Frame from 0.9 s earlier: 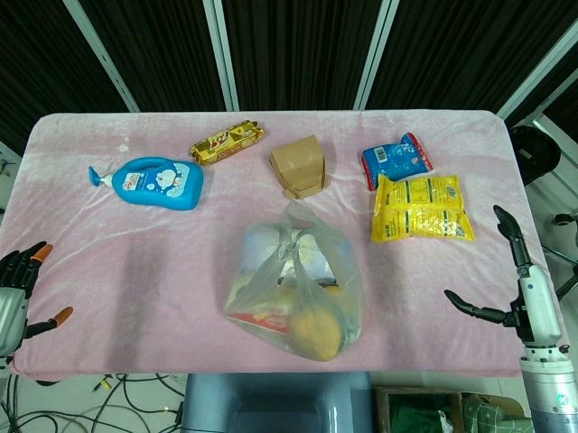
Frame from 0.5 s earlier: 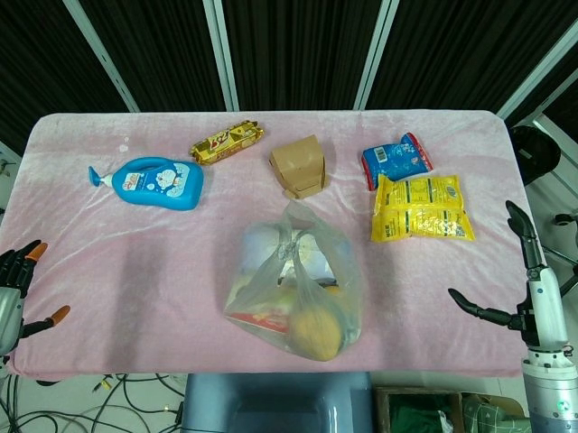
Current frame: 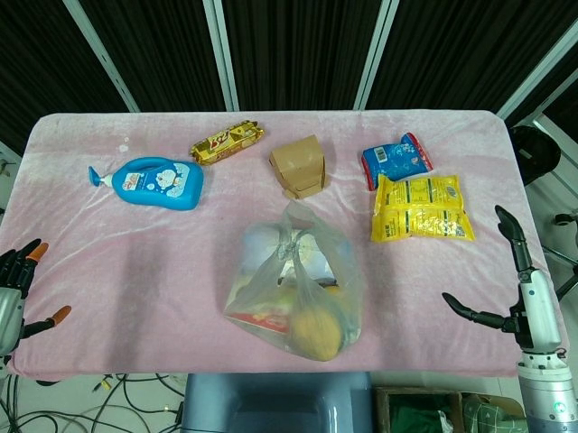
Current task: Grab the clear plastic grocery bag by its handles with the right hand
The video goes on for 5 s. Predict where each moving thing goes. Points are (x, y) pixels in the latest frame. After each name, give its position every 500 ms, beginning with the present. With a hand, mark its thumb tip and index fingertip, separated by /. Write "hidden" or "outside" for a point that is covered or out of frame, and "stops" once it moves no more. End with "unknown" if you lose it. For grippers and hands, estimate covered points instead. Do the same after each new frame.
right robot hand: (443, 294)/(497, 207) (428, 300)/(472, 219) (371, 307)/(387, 236) (322, 315)/(327, 247) (307, 316)/(306, 254) (291, 308)/(295, 245) (283, 298)/(290, 236) (284, 289)/(286, 228) (291, 290)/(289, 229) (287, 299)/(283, 239) (280, 307)/(284, 246)

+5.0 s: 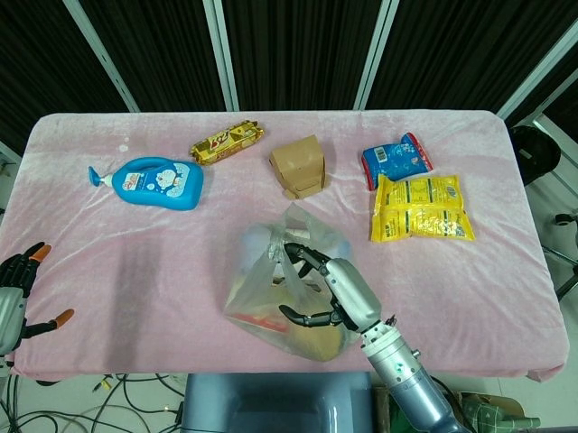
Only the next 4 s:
clear plastic grocery bag: (294, 289) (294, 290) (290, 284) (284, 276) (288, 279) (290, 282) (284, 284) (284, 287) (261, 274)
right robot hand: (280, 307)/(284, 246) (254, 318)/(268, 256) (245, 295)/(259, 238) (235, 269)/(234, 221) (250, 262)/(247, 223) (232, 274)/(235, 234) (230, 254)/(242, 236) (260, 222)/(268, 217) (241, 195)/(248, 189)

